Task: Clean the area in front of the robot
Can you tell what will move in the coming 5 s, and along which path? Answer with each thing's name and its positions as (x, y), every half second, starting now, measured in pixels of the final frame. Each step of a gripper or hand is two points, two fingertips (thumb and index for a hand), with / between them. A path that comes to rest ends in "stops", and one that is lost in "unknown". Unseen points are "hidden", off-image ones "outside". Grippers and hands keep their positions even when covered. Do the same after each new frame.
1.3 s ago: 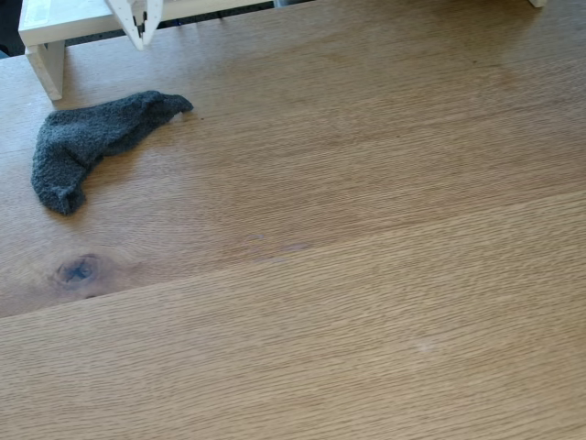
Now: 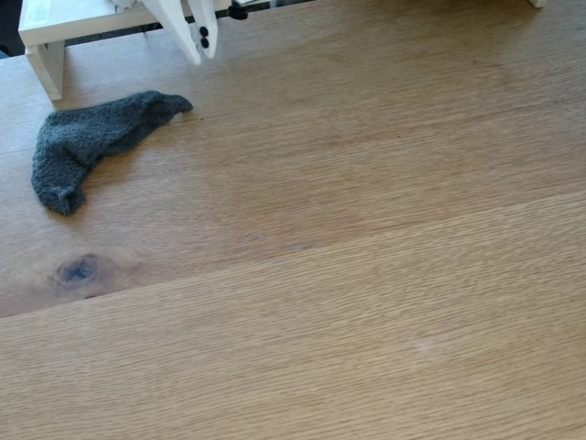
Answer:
dark grey cloth: (95, 142) (95, 142) (95, 142) (93, 143) (101, 139) (183, 116) (299, 158) (326, 222) (250, 243) (209, 219) (316, 190)
white robot gripper: (198, 64)/(211, 58) (64, 111)/(170, 79) (17, 137)/(89, 136) (35, 150)/(80, 146) (61, 151)/(84, 146) (160, 113)/(185, 103) (286, 165)/(313, 145) (311, 243)/(336, 222) (223, 269)/(246, 255) (174, 240)/(197, 230) (291, 207)/(314, 192)
human hand: outside outside (386, 7)/(401, 16) outside outside outside outside outside (584, 83)/(584, 130) (584, 37)/(584, 76) outside

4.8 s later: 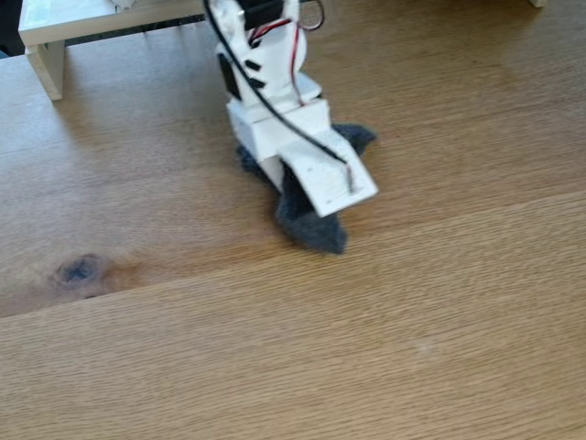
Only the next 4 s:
dark grey cloth: (309, 183) (325, 200) (196, 233) (136, 195) (57, 142) (30, 127) (27, 159) (26, 170) (26, 170)
white robot gripper: (286, 196)/(309, 181) (298, 224)/(321, 207) (152, 253)/(177, 244) (95, 208)/(120, 202) (25, 151)/(41, 145) (0, 139)/(2, 129) (0, 150)/(1, 140) (46, 114)/(49, 111) (162, 43)/(168, 40)
human hand: outside (584, 84)/(584, 125) (576, 40)/(584, 81) outside outside outside (364, 14)/(346, 20) outside outside

